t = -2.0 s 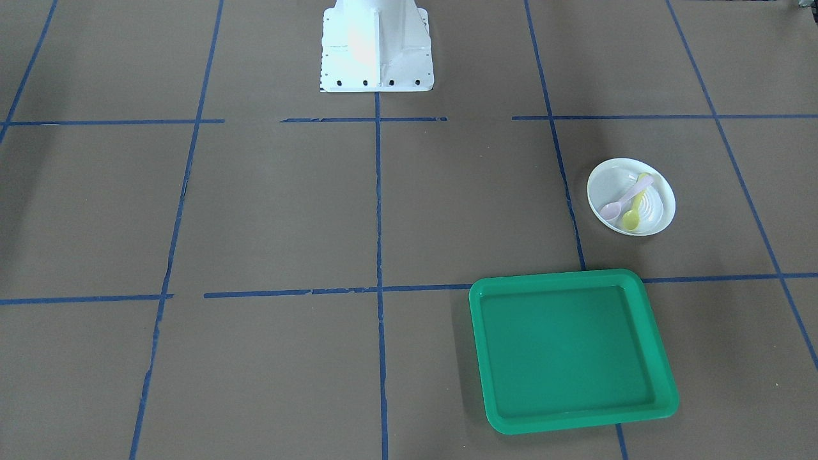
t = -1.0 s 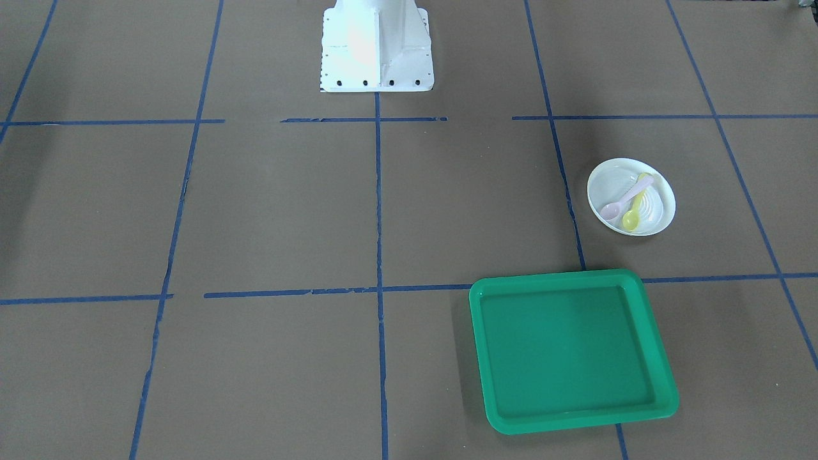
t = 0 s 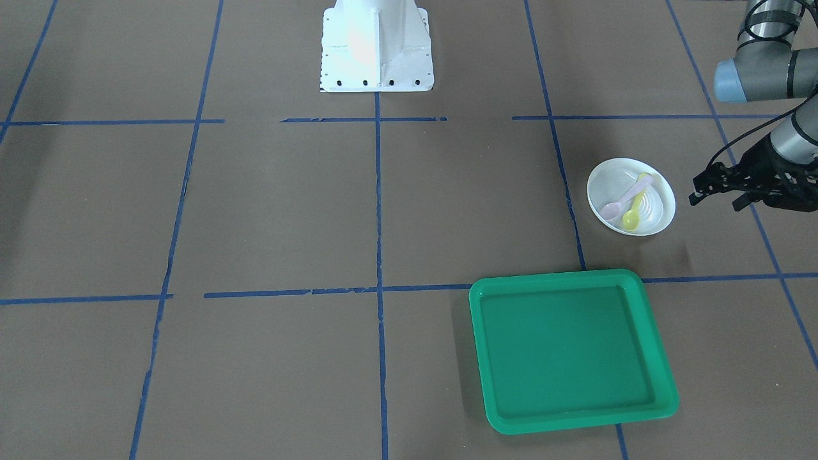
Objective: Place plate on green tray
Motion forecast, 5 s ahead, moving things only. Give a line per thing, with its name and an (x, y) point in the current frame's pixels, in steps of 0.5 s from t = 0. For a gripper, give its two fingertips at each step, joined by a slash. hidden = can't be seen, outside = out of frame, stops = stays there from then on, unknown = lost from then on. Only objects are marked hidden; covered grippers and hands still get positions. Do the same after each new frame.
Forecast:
white plate: (631, 197) (631, 197) (631, 197) (631, 197) (631, 197) (627, 190) (622, 183) (615, 203) (603, 259) (591, 315) (575, 342)
pink plastic spoon: (625, 199) (625, 199) (625, 199) (625, 199) (625, 199) (624, 195) (623, 190) (618, 211) (609, 266) (600, 321) (585, 348)
yellow plastic spoon: (635, 207) (635, 207) (635, 207) (635, 207) (635, 207) (626, 195) (617, 183) (607, 201) (596, 259) (584, 316) (568, 344)
robot's left gripper: (724, 211)/(684, 205) (694, 220)/(656, 214) (683, 221)/(658, 217) (682, 222)/(657, 218) (676, 221)/(654, 218) (663, 218)/(658, 218) (657, 197)/(656, 196) (664, 185)/(664, 185) (652, 230)/(651, 230) (638, 292)/(637, 292) (603, 323)/(603, 324)

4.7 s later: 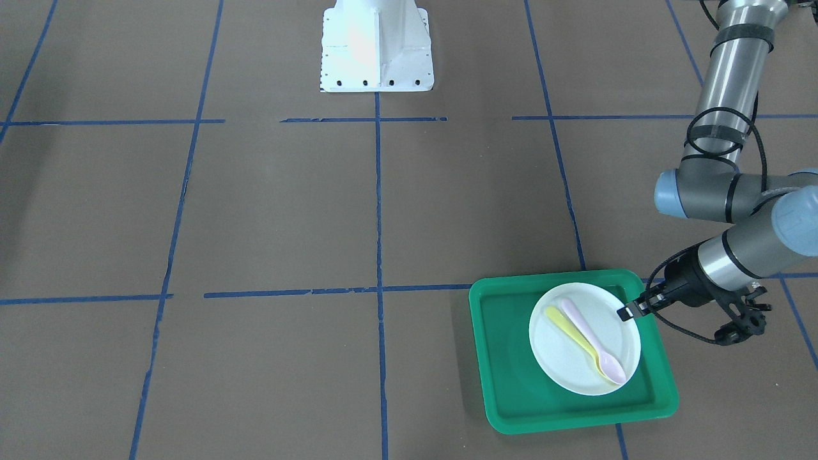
white plate: (585, 339) (568, 344) (559, 347) stops
pink plastic spoon: (596, 345) (578, 349) (569, 352) stops
yellow plastic spoon: (579, 341) (560, 347) (551, 349) stops
robot's left gripper: (624, 313)/(623, 314) (595, 322)/(594, 323) (594, 319)/(592, 321) (611, 317)/(599, 324) (664, 294)/(634, 302) (721, 284)/(676, 279) (802, 251)/(746, 236) outside outside outside outside

